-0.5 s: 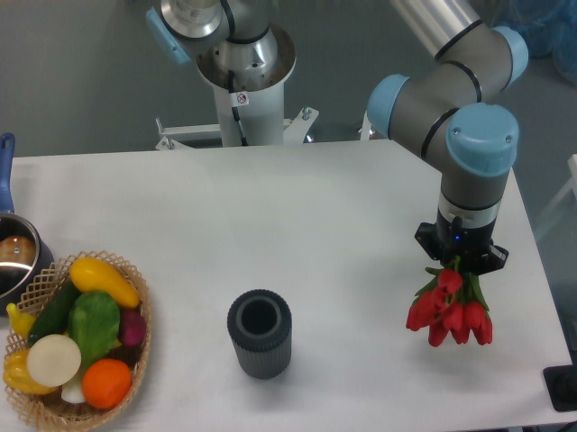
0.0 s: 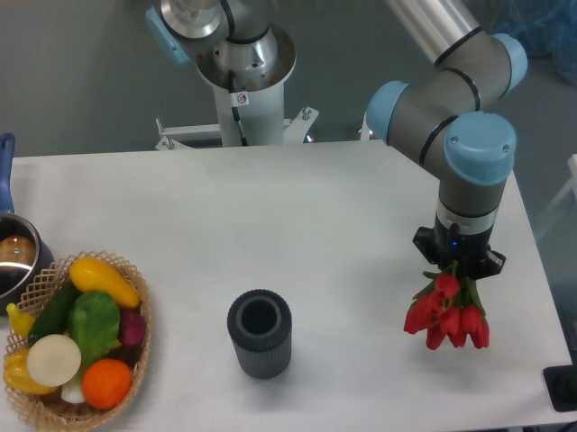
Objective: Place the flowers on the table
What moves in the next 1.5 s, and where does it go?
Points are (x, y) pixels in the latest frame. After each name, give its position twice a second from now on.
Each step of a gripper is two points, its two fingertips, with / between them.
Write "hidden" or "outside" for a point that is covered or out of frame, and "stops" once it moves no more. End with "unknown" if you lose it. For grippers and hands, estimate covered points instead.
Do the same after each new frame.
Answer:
bunch of red tulips: (451, 299) (408, 311) (400, 322) (397, 324)
gripper: (459, 279)/(451, 275) (419, 292)/(410, 288) (405, 301)/(380, 287) (412, 304)/(367, 279)

